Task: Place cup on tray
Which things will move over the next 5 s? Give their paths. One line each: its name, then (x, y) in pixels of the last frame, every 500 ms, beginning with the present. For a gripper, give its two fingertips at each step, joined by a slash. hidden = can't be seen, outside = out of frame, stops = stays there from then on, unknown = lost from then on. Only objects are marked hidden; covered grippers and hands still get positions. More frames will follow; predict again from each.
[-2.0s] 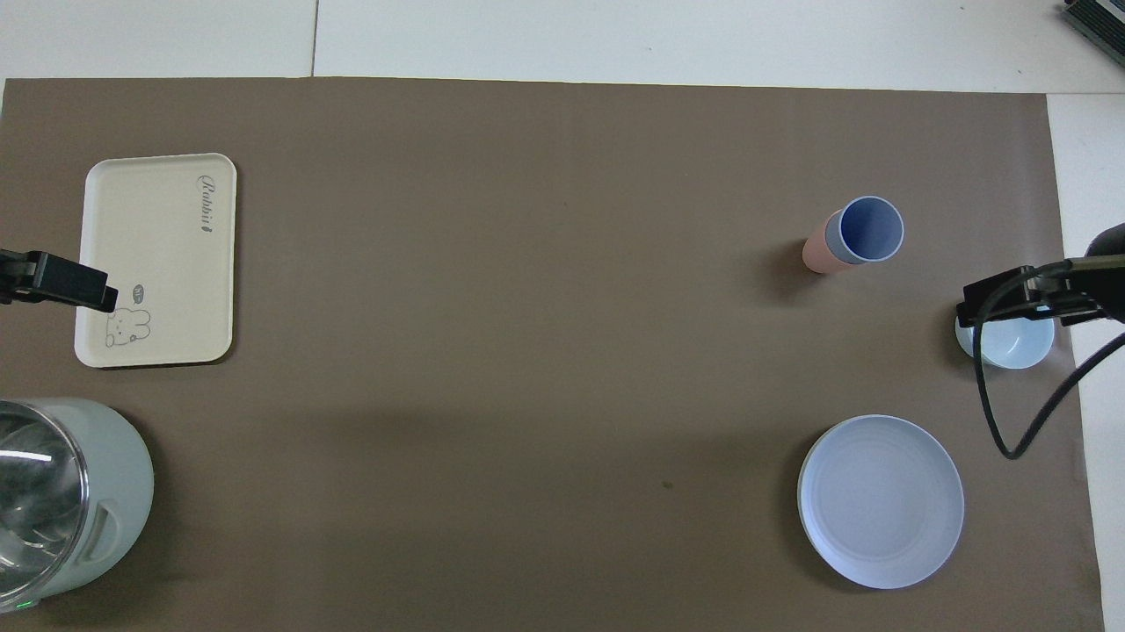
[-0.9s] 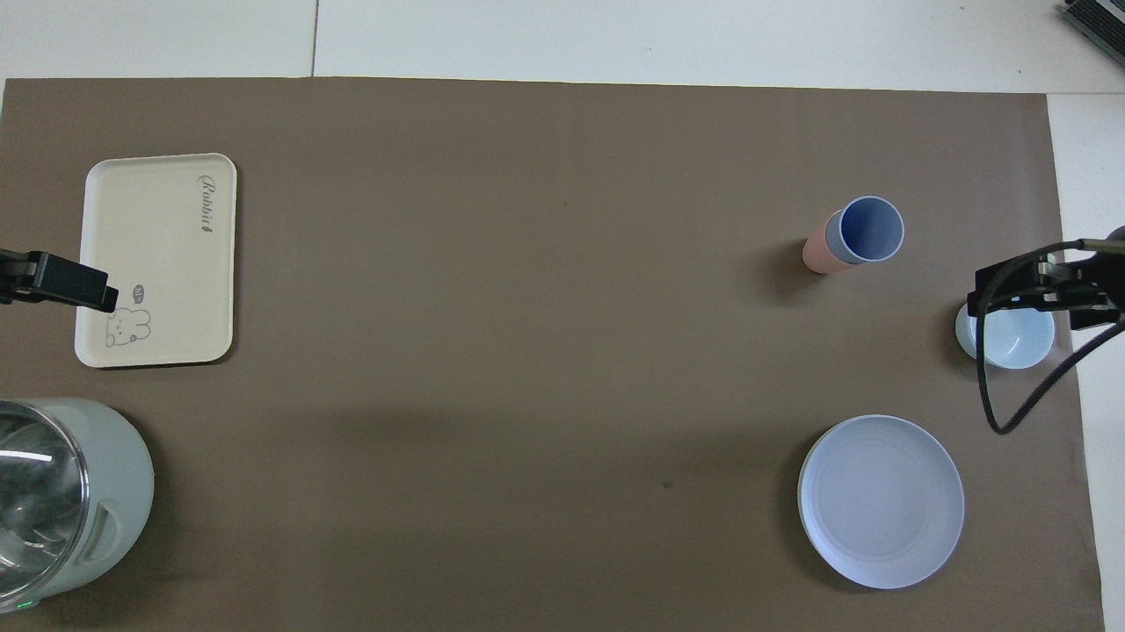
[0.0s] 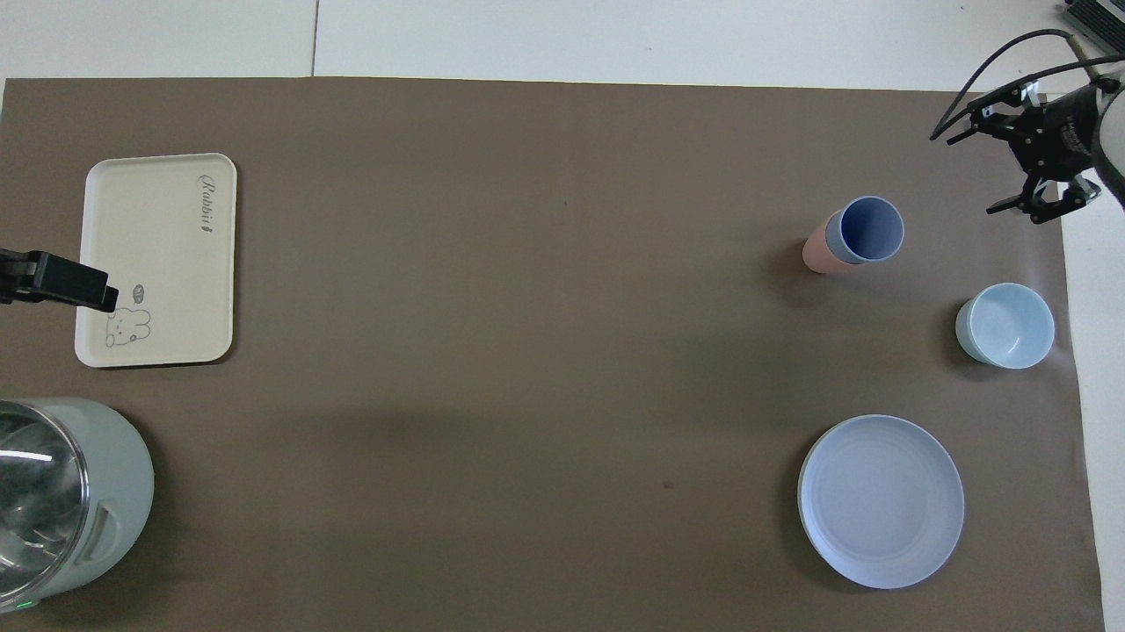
blue cup: (856, 237) (856, 237) (856, 237) (855, 238) (849, 241) (815, 238) (738, 233) (636, 237) (563, 248) (494, 258) (494, 258)
pink cup: (842, 244) (842, 244) (842, 244) (841, 245) (832, 248) (798, 246) (724, 243) (633, 246) (568, 256) (506, 265) (508, 265)
robot's left gripper: (104, 299)/(7, 293) (104, 299)/(7, 293) (104, 299)/(7, 293) (104, 299)/(7, 293) (104, 299)/(7, 293) (104, 299)/(7, 293) (104, 299)/(7, 293) (104, 299)/(7, 293) (139, 293)/(42, 293) (366, 202)/(284, 251) (462, 240)/(391, 279)
robot's right gripper: (991, 205)/(953, 141) (940, 229)/(916, 169) (884, 261)/(865, 205) (853, 275)/(836, 220) (831, 278)/(820, 232) (804, 275)/(794, 227) (719, 279)/(706, 225) (613, 303)/(606, 245) (537, 309)/(534, 248) (521, 309)/(520, 246) (522, 308)/(522, 245)

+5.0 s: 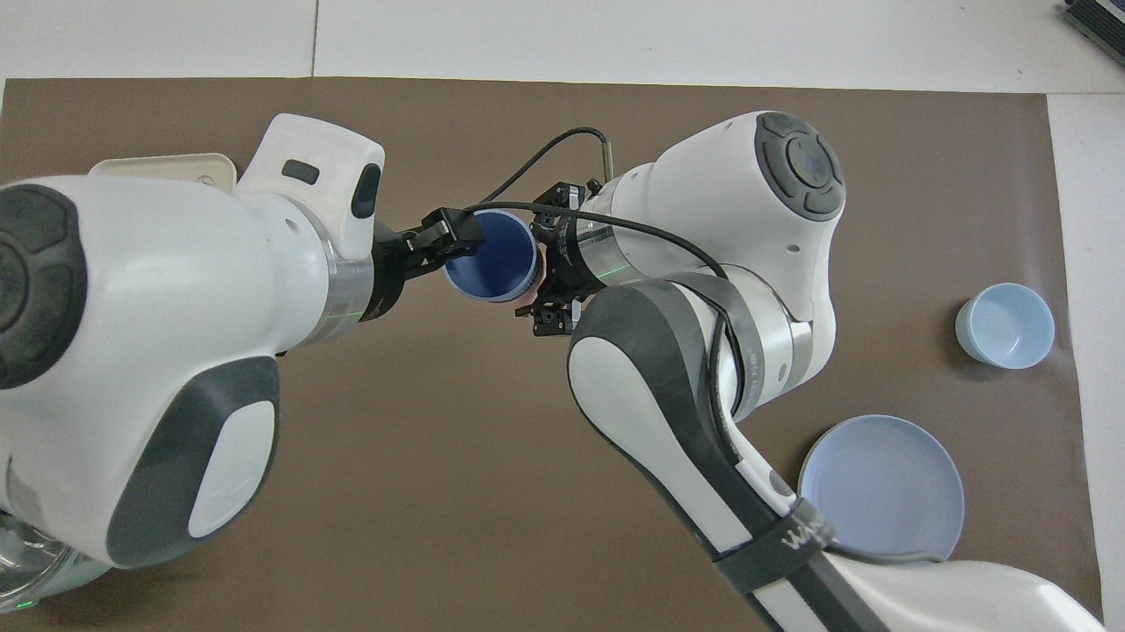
blue cup: (494, 258) (492, 257) (462, 229) (278, 204) (142, 210) (136, 243) (132, 256) stops
pink cup: (508, 265) (508, 265) (520, 259) (585, 232) (684, 225) (787, 242) (838, 256) (849, 252) stops
robot's left gripper: (463, 241)/(393, 280) (457, 260)/(443, 268) (416, 240)/(412, 244) (193, 207)/(188, 210) (50, 223)/(46, 225) (82, 252)/(79, 253) (90, 239)/(51, 254) (38, 261)/outside (160, 308)/(66, 296) (120, 284)/(18, 272) (143, 280)/(45, 272)
robot's right gripper: (522, 308)/(522, 245) (522, 309)/(522, 246) (531, 302)/(531, 239) (573, 278)/(576, 217) (699, 260)/(698, 206) (802, 276)/(799, 227) (832, 286)/(829, 239) (851, 286)/(853, 228) (918, 289)/(894, 233) (948, 298)/(896, 261) (943, 299)/(867, 285)

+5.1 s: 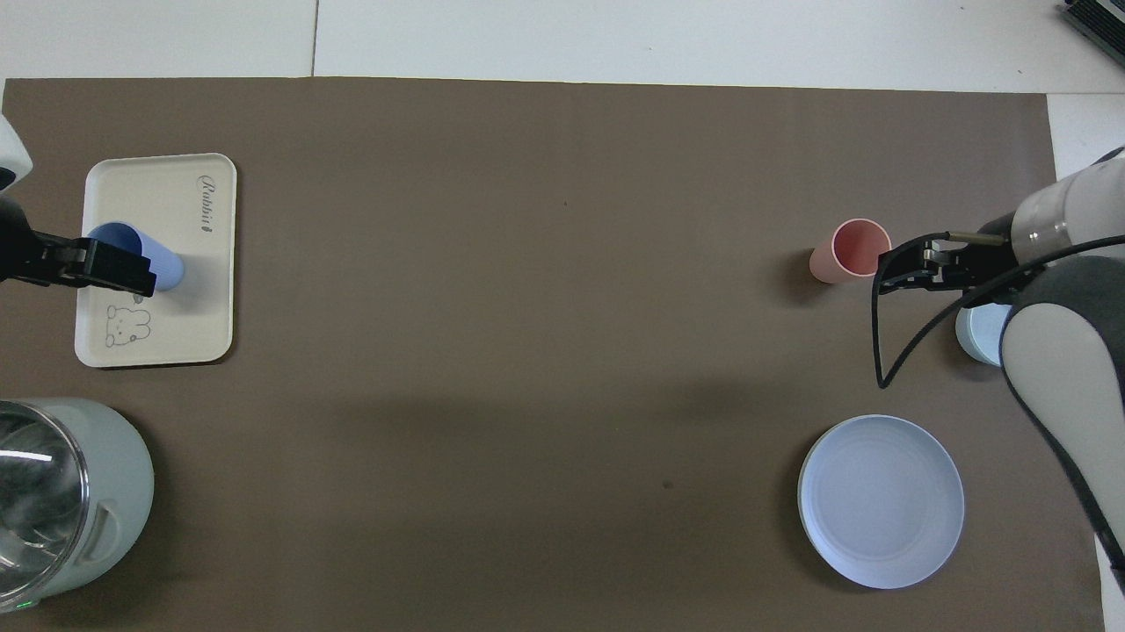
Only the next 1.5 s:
robot's left gripper: (143, 283)/(46, 274) (115, 289)/(17, 286) stops
robot's right gripper: (960, 297)/(880, 285) (1009, 302)/(918, 290) stops

